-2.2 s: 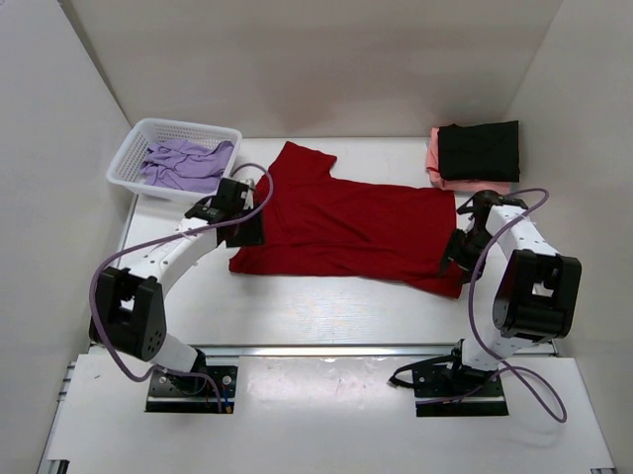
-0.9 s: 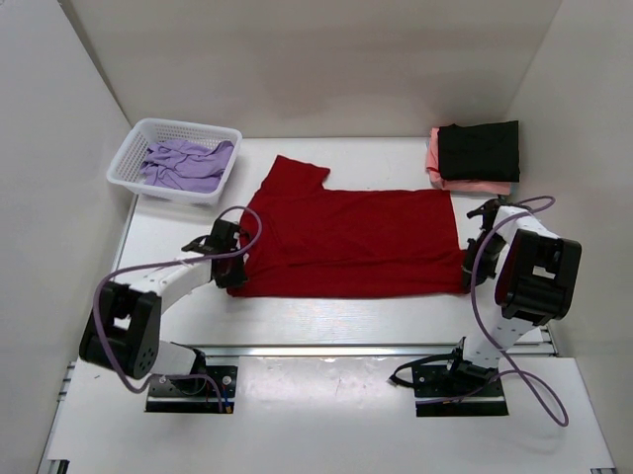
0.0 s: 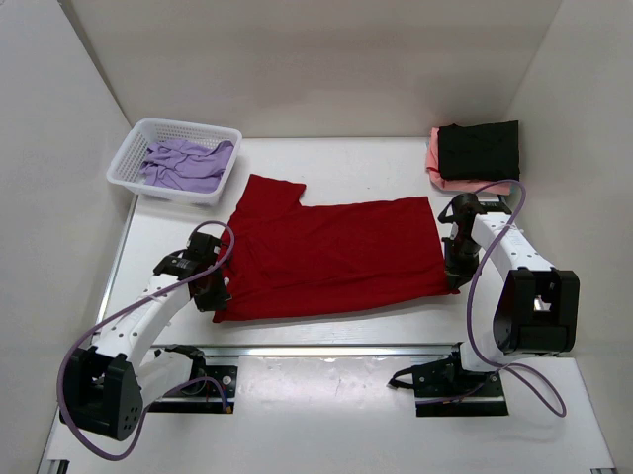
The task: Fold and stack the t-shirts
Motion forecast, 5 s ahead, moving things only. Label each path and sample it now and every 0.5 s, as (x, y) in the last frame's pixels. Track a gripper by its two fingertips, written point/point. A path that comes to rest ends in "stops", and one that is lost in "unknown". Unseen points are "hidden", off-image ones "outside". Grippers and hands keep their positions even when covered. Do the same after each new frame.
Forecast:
red t-shirt: (326, 255) (323, 262) (322, 265) (322, 266) (322, 266) (322, 266) (322, 266) (322, 266) (324, 268) (326, 273) (330, 285)
robot's left gripper: (223, 307)/(223, 307) (220, 312)/(220, 312) (210, 277)/(220, 274) (236, 222)/(246, 221) (262, 176)/(274, 174) (244, 193)/(260, 190) (256, 200)/(256, 200) (257, 200)/(257, 200) (252, 211)/(252, 211) (248, 215)/(248, 215) (241, 253)/(241, 253)
robot's right gripper: (452, 288)/(455, 288) (449, 310)/(451, 311) (439, 290)/(469, 300) (429, 218)/(433, 220) (421, 195)/(440, 201) (420, 194)/(439, 200) (418, 200)/(436, 206) (416, 209)/(432, 214) (427, 209)/(429, 210) (432, 229)/(434, 229) (443, 263)/(445, 264)

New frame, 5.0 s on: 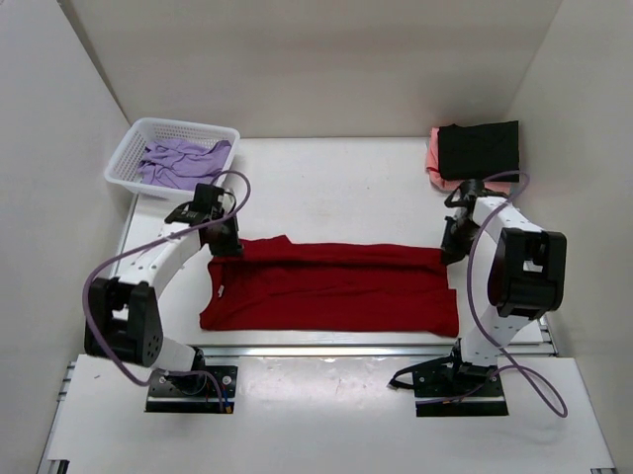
red t-shirt: (330, 286) (331, 289) (332, 291) (337, 290) (341, 288) (356, 262) (342, 252) (315, 242) stops
robot's left gripper: (241, 253)/(241, 253) (234, 266)/(234, 266) (228, 277)/(231, 277) (239, 260)/(241, 260) (273, 262)/(273, 262) (305, 205)/(305, 205) (316, 187)/(316, 187) (316, 166)/(316, 166) (314, 140)/(314, 140) (274, 266)/(282, 265) (259, 315)/(270, 312)
robot's right gripper: (443, 263)/(445, 264) (445, 259)/(447, 259) (447, 279)/(451, 280) (433, 250)/(441, 251) (410, 260)/(417, 262) (405, 283)/(412, 287) (370, 287)/(379, 291) (331, 289)/(340, 292) (365, 284)/(377, 286) (369, 298)/(385, 299) (354, 317)/(375, 320)

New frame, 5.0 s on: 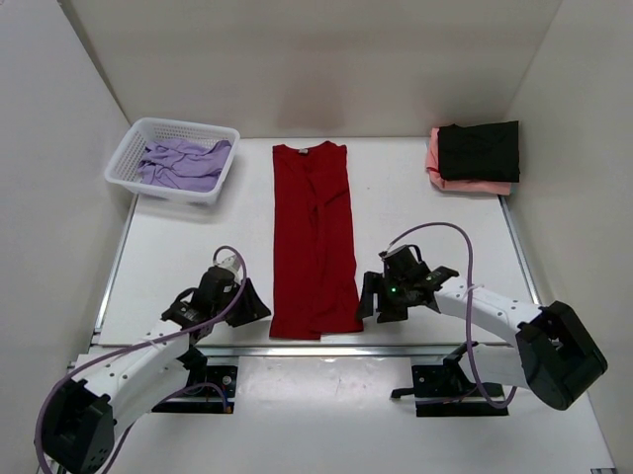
red t-shirt: (315, 242) (315, 242) (315, 233) (315, 220) (314, 209) (314, 205) (314, 205) (315, 205) (315, 205) (319, 223) (324, 244)
robot's left gripper: (259, 315)/(269, 312) (272, 322)/(280, 319) (278, 307)/(278, 307) (278, 252)/(278, 252) (280, 219)/(280, 219) (282, 211)/(282, 211) (268, 204)/(269, 201) (274, 250)/(283, 244) (278, 260)/(283, 257) (282, 262)/(282, 262) (283, 287)/(283, 287)
robot's right gripper: (356, 317)/(376, 320) (347, 326)/(358, 327) (357, 326)/(359, 327) (352, 260)/(353, 260) (353, 224)/(355, 225) (346, 199)/(352, 201) (355, 200)/(375, 207) (349, 254)/(368, 260) (344, 251)/(357, 256) (353, 263)/(355, 263) (367, 293)/(369, 294)

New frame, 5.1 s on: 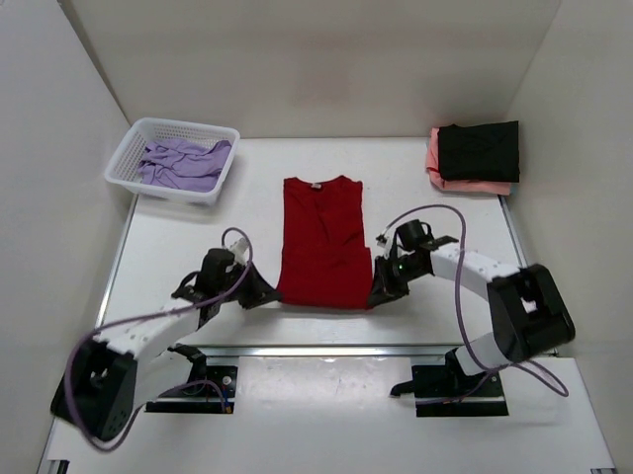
red t-shirt: (324, 247) (327, 275) (327, 259) (327, 248) (326, 242) (326, 242) (326, 242) (337, 231) (383, 189) (425, 159) (454, 153)
robot's left gripper: (280, 296)/(280, 296) (271, 330)/(271, 330) (271, 293)/(271, 293) (276, 242)/(276, 242) (270, 197)/(279, 188) (298, 215)/(301, 214) (295, 238)/(298, 236) (292, 238)/(295, 235) (293, 225)/(293, 225) (293, 227)/(293, 227) (294, 234)/(294, 234)
robot's right gripper: (367, 304)/(369, 304) (377, 342)/(379, 342) (380, 297)/(382, 298) (375, 241)/(377, 242) (368, 184)/(387, 193) (363, 223)/(388, 232) (338, 227)/(364, 237) (350, 232)/(353, 234) (394, 186)/(397, 186) (448, 142)/(452, 141) (473, 137)/(477, 137)

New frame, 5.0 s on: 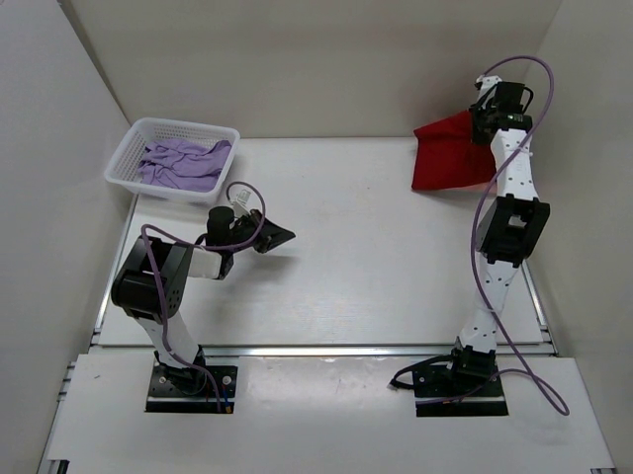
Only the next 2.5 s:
red t-shirt: (457, 152) (473, 148) (479, 151) stops
robot's left gripper: (294, 235)/(294, 235) (299, 243)/(299, 243) (300, 244)/(300, 244) (305, 236)/(305, 236) (279, 223)/(299, 211) unknown
robot's right gripper: (475, 137)/(479, 137) (500, 134)/(505, 133) (497, 121)/(531, 118) (442, 132)/(482, 126) (418, 211)/(457, 212) unknown

